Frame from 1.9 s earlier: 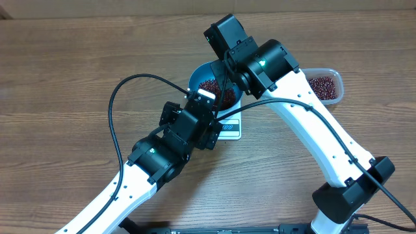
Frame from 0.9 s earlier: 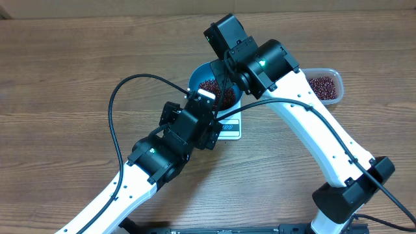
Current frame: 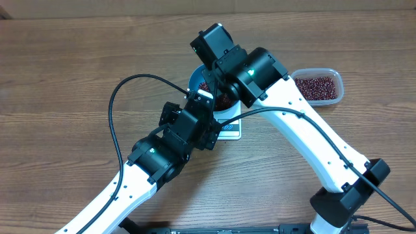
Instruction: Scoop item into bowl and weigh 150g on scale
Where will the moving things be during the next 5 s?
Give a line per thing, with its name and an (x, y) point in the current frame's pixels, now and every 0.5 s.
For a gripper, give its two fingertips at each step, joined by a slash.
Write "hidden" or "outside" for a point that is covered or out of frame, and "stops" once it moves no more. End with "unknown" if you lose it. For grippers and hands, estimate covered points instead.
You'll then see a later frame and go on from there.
blue plastic scoop: hidden hidden (331, 80) (321, 89) (316, 91) (315, 91) (315, 92) (313, 92) (312, 92) (312, 90) (316, 88)
robot's right gripper: (226, 70)/(226, 70) (241, 63)/(241, 63) (328, 69)/(328, 69) (316, 83)/(316, 83) (313, 88)/(313, 88) (315, 81)/(315, 81) (313, 85)/(313, 85) (309, 87)/(309, 87) (302, 87)/(302, 87) (313, 86)/(313, 86) (314, 85)/(314, 85)

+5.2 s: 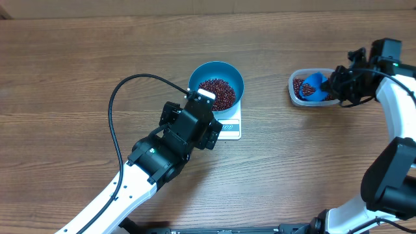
blue plastic scoop: (317, 86) (320, 83) (318, 59) (273, 56) (239, 69) (239, 71) (234, 72) stops
robot's right gripper: (323, 88)/(323, 88) (328, 81)/(328, 81) (335, 59)/(335, 59) (272, 62)/(272, 62) (240, 77)/(240, 77) (245, 78)/(245, 78) (239, 81)/(239, 81) stops

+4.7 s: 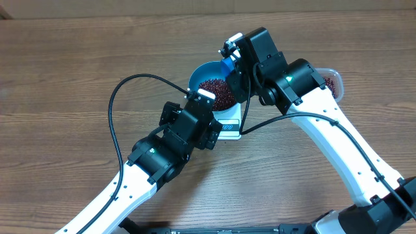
blue plastic scoop: (233, 70) (233, 70) (230, 71) (228, 73) (252, 57) (297, 44) (333, 60) (332, 73) hidden (326, 73) (318, 80)
robot's right gripper: (238, 77)/(238, 77) (238, 78)/(238, 78) (238, 78)/(238, 78) (237, 78)/(237, 78) (259, 55)/(259, 55) (311, 44)/(311, 44) (345, 67)/(345, 67) (337, 74)/(337, 74) (342, 73)/(342, 73) (333, 67)/(333, 67) (323, 70)/(323, 70)

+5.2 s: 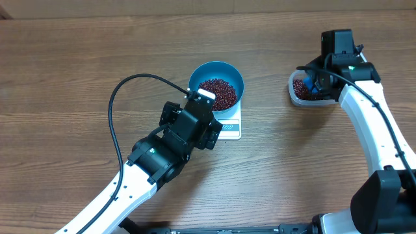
blue plastic scoop: (313, 83) (307, 90) stops
robot's left gripper: (179, 107)/(212, 121) (179, 107)/(212, 121) (179, 107)/(212, 121) (179, 107)/(212, 121) (179, 107)/(212, 121) (179, 107)/(212, 121) (179, 107)/(212, 121) (179, 107)/(212, 121) (180, 107)/(212, 121) (181, 108)/(214, 122) (183, 96)/(217, 108)
robot's right gripper: (318, 74)/(320, 77) (312, 68)/(322, 84) (302, 78)/(328, 98) (307, 83)/(342, 93) (319, 78)/(360, 84) stops

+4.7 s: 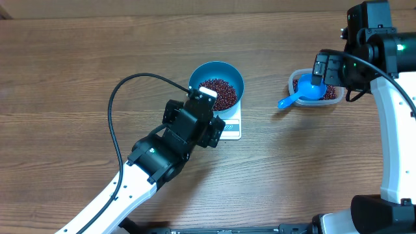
robot's left gripper: (183, 104)/(216, 118) (184, 92)/(218, 104) (163, 72)/(201, 81) (124, 69)/(166, 75) (97, 96)/(140, 104) (81, 127)/(121, 128) (93, 133)/(125, 127) (100, 141)/(132, 134) (100, 141)/(133, 134) stops

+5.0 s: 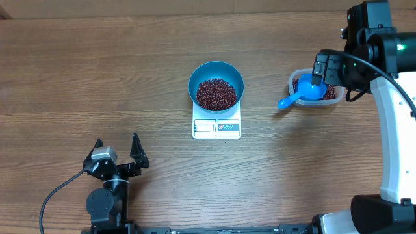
robot's right gripper: (319, 77)/(360, 82) (319, 77)/(360, 82) (319, 77)/(360, 82) (319, 75)/(360, 81) (308, 51)/(346, 58) (294, 36)/(332, 40) (289, 55)/(325, 55) (309, 70)/(349, 64) (305, 97)/(344, 90) (300, 118)/(336, 114) (302, 126)/(337, 125)

